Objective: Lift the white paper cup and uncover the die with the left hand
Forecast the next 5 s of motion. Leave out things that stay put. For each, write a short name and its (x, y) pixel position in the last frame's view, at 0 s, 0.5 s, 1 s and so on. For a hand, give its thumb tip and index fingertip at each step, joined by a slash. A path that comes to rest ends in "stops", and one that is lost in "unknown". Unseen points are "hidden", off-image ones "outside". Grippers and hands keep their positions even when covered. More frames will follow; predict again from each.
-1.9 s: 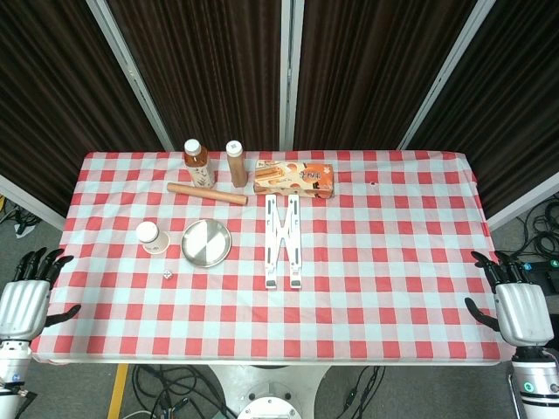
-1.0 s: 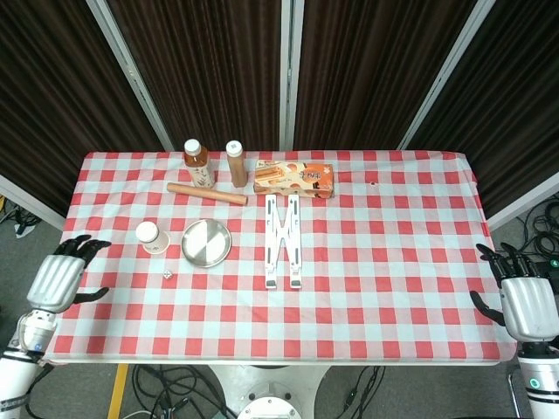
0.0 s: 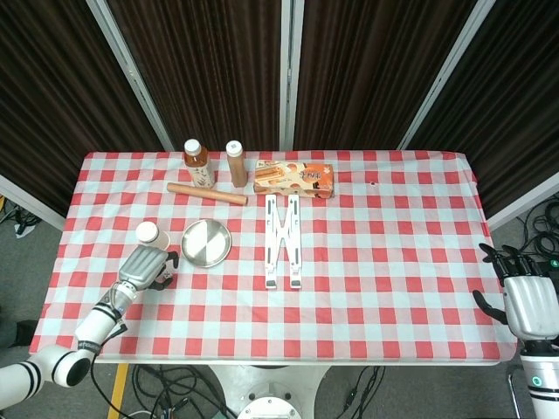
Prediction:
small white die: (168, 275) (167, 275) (169, 270) (191, 252) (208, 243) (214, 236) (214, 236) (214, 236) (214, 236) (214, 236) hidden
white paper cup: (152, 237) (152, 237) (152, 237) (152, 237) (152, 237) (152, 237) (152, 237) (152, 237) (153, 238) (172, 230) (207, 232)
left robot hand: (170, 279)/(176, 266) (167, 279)/(171, 269) (170, 275)/(173, 264) (191, 258)/(194, 246) (203, 254)/(210, 233) (163, 250)/(165, 213) (142, 256)/(135, 221) (151, 252)/(143, 219) (155, 246)/(150, 220) (172, 237)/(169, 213) (207, 241)/(208, 215)

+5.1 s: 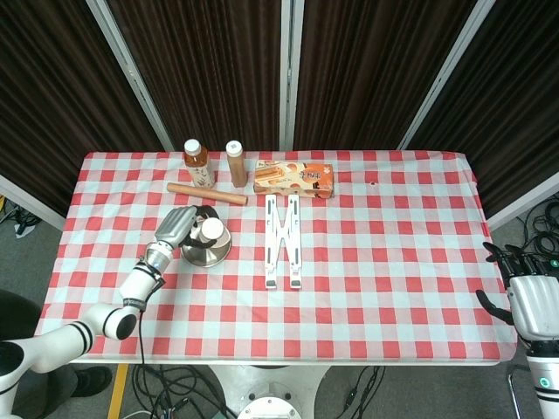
white paper cup: (215, 233) (211, 236) (206, 238) (208, 237) (202, 238) (197, 240) (202, 241) (208, 241) (204, 240) (195, 239) (200, 240)
left robot hand: (215, 242)/(217, 216) (212, 244)/(212, 220) (208, 246)/(208, 221) (210, 246)/(210, 220) (203, 246)/(202, 221) (197, 247)/(196, 222) (203, 248)/(202, 224) (210, 249)/(210, 224) (207, 247)/(206, 223) (196, 246)/(195, 223) (202, 246)/(201, 223)

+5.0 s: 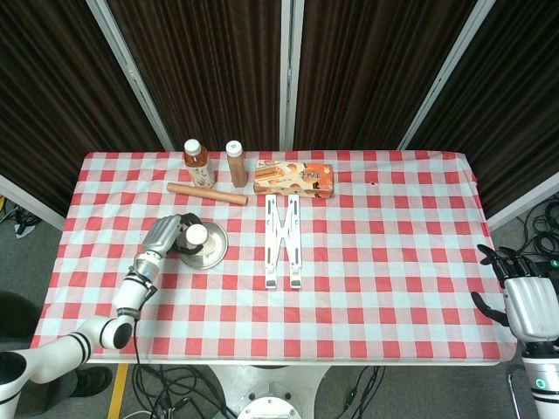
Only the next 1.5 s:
white paper cup: (200, 240) (176, 226) (161, 221) (155, 219)
left robot hand: (202, 246)/(201, 223) (177, 234)/(174, 210) (152, 228)/(143, 195) (95, 257)/(83, 217)

